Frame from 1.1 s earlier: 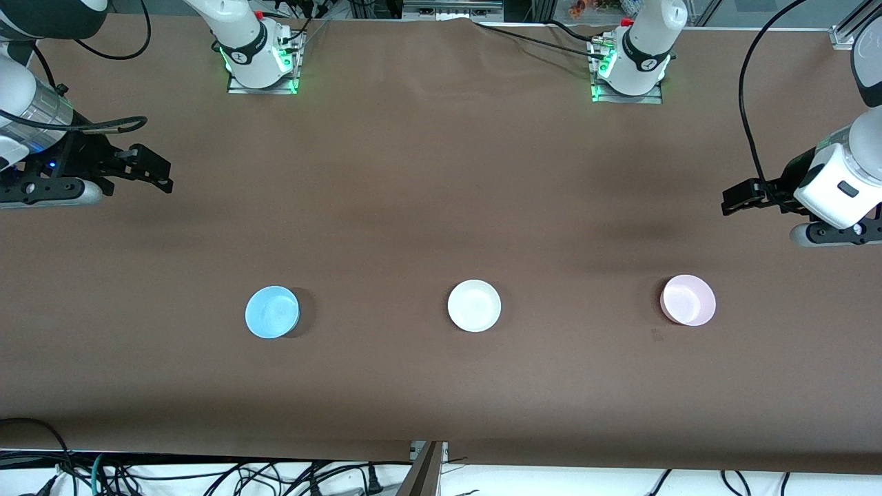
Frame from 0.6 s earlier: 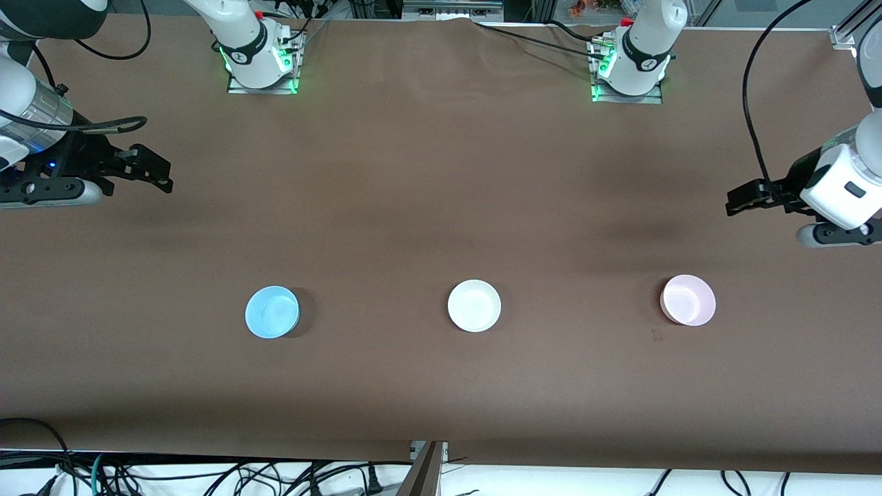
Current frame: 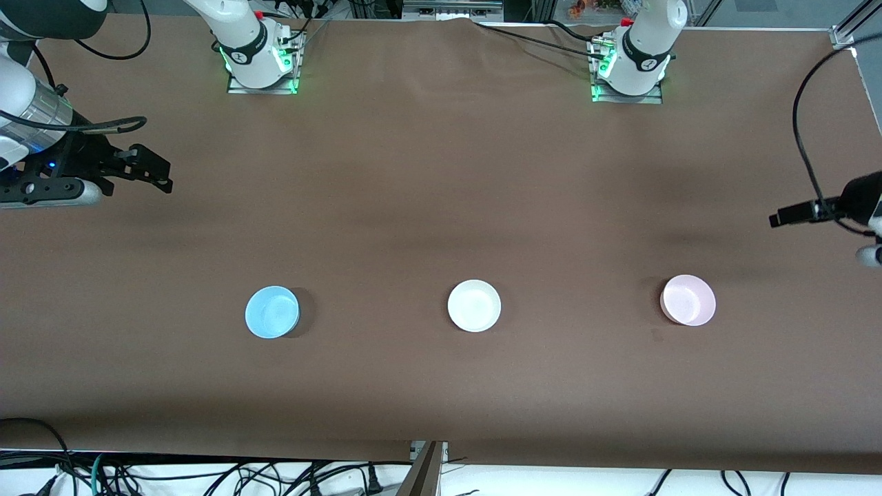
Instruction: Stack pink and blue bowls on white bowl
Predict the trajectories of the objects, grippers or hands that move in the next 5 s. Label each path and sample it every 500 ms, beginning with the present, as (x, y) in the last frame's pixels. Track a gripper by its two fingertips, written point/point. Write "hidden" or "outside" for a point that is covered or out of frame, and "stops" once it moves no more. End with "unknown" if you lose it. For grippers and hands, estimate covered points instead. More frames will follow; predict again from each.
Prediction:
pink bowl: (688, 300) (688, 300) (688, 300) (688, 300) (688, 300) (671, 309) (569, 304) (492, 294) (476, 304) stops
robot's left gripper: (773, 221)/(818, 215) (741, 270)/(775, 264) (715, 294)/(745, 289) (703, 300)/(730, 296) (704, 301)/(712, 299) (694, 307)/(695, 307) (586, 308)/(587, 308) (509, 293)/(510, 293) (497, 305)/(498, 305) stops
robot's right gripper: (114, 191)/(168, 188) (114, 191)/(168, 188) (114, 191)/(168, 188) (114, 191)/(168, 188) (114, 191)/(167, 189) (122, 205)/(173, 203) (163, 253)/(208, 251) (213, 305)/(250, 302) (233, 311)/(265, 307) (256, 309)/(260, 308) (252, 315)/(253, 315)

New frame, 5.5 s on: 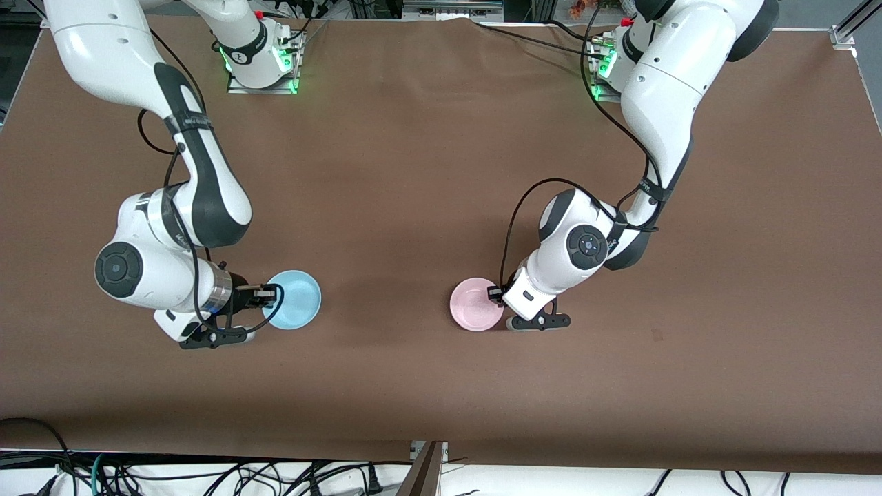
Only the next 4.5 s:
blue bowl: (292, 299) (327, 289) (395, 289) (469, 291) (477, 300) stops
robot's left gripper: (499, 302)/(502, 302) (511, 300)/(536, 297) (676, 276)/(721, 270) (735, 218)/(784, 211) stops
robot's right gripper: (268, 303)/(268, 303) (296, 292)/(297, 292) (368, 281)/(369, 282) (449, 282)/(450, 283) (454, 298)/(455, 298) (452, 299)/(453, 299) (450, 299)/(451, 300) (445, 298)/(455, 301) (428, 293)/(457, 302) (311, 279)/(354, 293)

